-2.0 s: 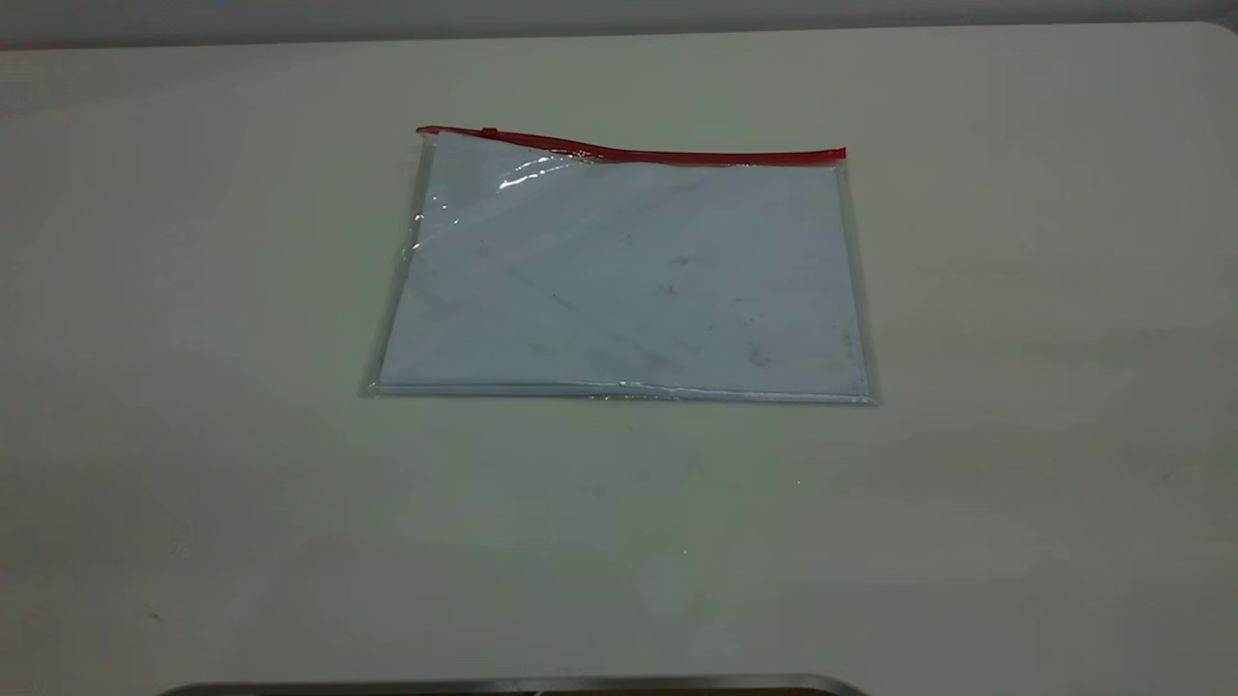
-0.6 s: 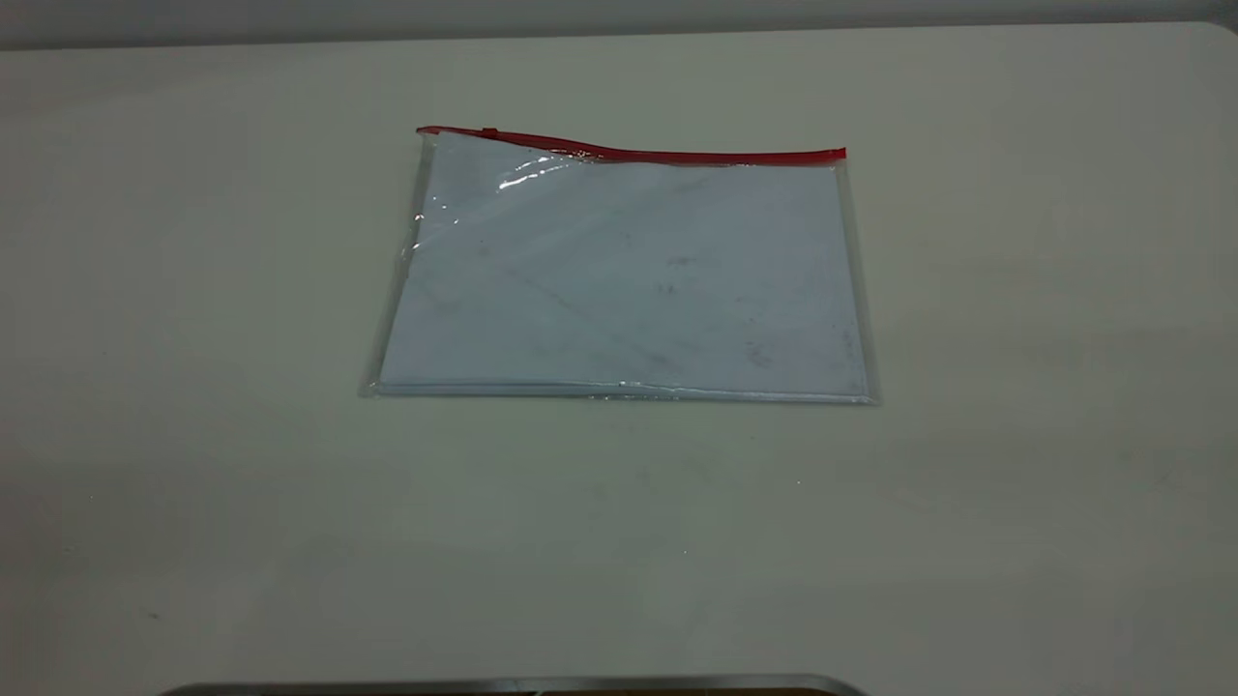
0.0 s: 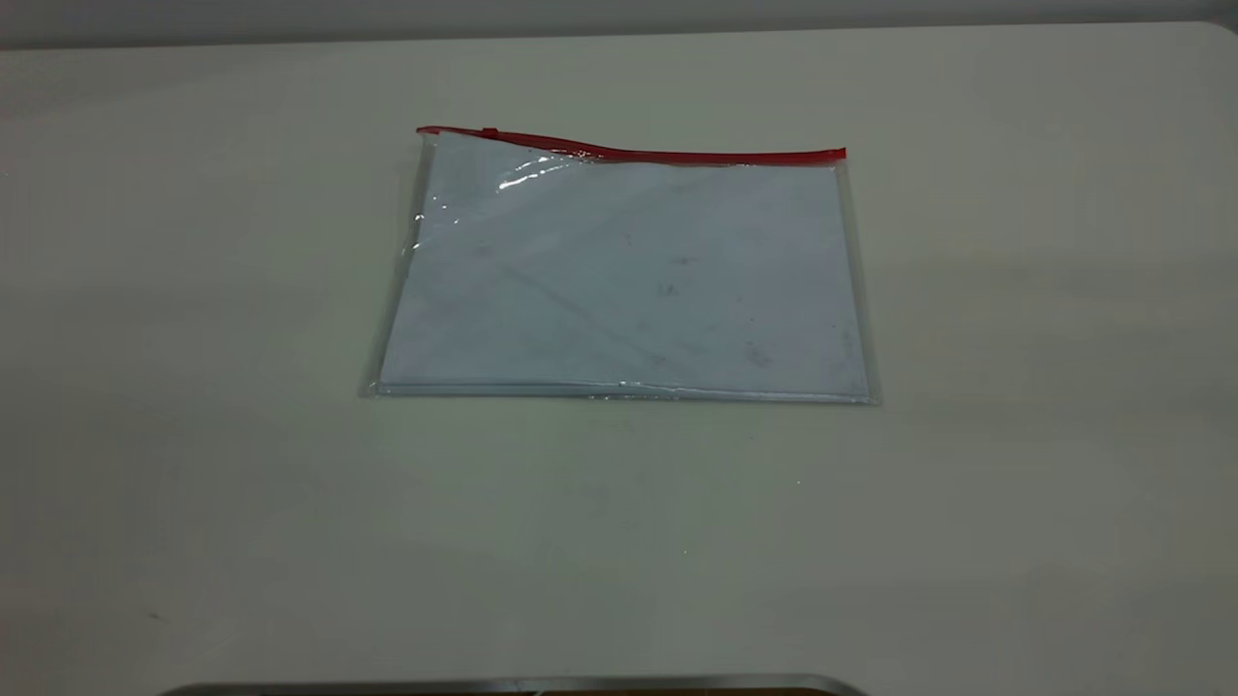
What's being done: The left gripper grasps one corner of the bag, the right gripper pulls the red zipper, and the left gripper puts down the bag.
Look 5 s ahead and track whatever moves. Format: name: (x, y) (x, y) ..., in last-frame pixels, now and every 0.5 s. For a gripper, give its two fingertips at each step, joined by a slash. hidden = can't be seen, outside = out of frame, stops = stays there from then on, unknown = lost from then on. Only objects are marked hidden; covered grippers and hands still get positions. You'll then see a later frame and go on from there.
clear plastic bag with red zipper: (627, 273) (627, 273) (627, 273) (627, 273) (627, 272) (627, 271) (622, 269) (578, 296) (488, 400) stops
robot's left gripper: outside outside (97, 56)/(191, 59) (272, 103)/(342, 106) (394, 150)/(445, 143) (460, 173)/(503, 158) (490, 174)/(493, 174) (472, 171)/(473, 173) (424, 227)/(424, 229) stops
robot's right gripper: outside outside outside outside (718, 24)/(770, 28) (719, 20)/(771, 24) outside outside (469, 70)/(505, 77) (486, 138)/(523, 146) (468, 157)/(506, 166)

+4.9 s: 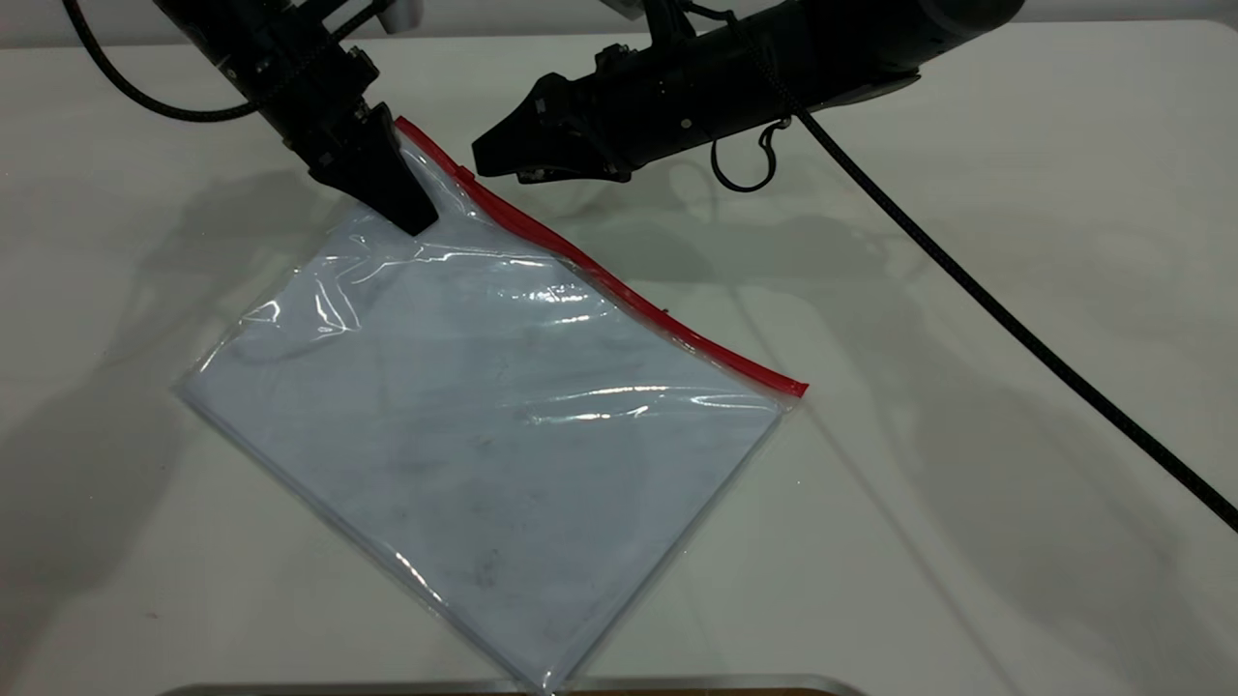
clear plastic bag with red zipper: (487, 396) (492, 394) (495, 396) (501, 397) (516, 365) (503, 367) (511, 306) (513, 285) (514, 272) (512, 268) (545, 346)
robot's left gripper: (428, 221)/(428, 224) (433, 217)/(433, 219) (434, 216)/(434, 218) (437, 218)/(437, 220) (462, 172)/(462, 174) (461, 166)/(461, 167) (484, 96)/(484, 98) (484, 68)/(484, 69) (485, 59)/(486, 61) (470, 66)/(471, 67) (464, 171)/(481, 163)
robot's right gripper: (474, 158)/(512, 166) (454, 178)/(493, 186) (461, 175)/(475, 179) (474, 186)/(477, 186) (520, 173)/(522, 173) (549, 205)/(551, 205) (640, 219)/(642, 220) (754, 292)/(755, 293) (811, 326)/(814, 326) (806, 222)/(827, 220) (769, 50)/(800, 58)

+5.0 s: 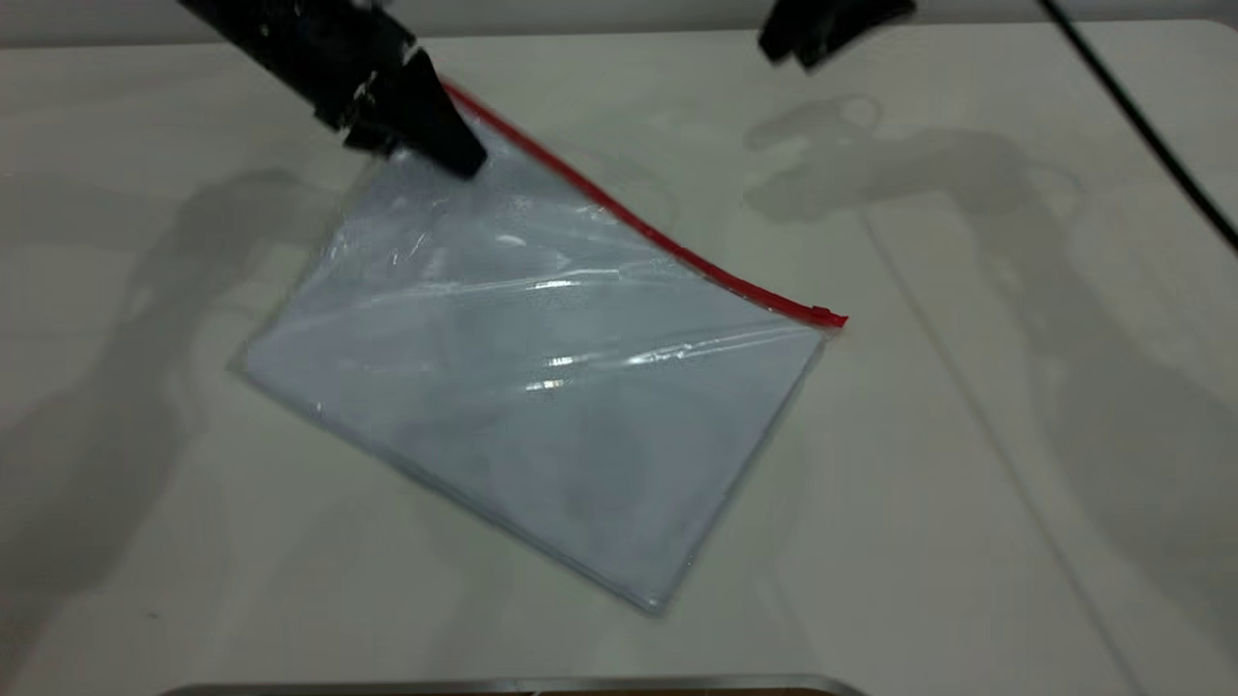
clear plastic bag with red zipper: (545, 346) (538, 379) stops
robot's left gripper: (464, 171)/(481, 163) (322, 10)/outside outside outside outside outside outside outside outside outside outside
robot's right gripper: (769, 50)/(800, 58) outside outside outside outside outside outside outside outside outside outside

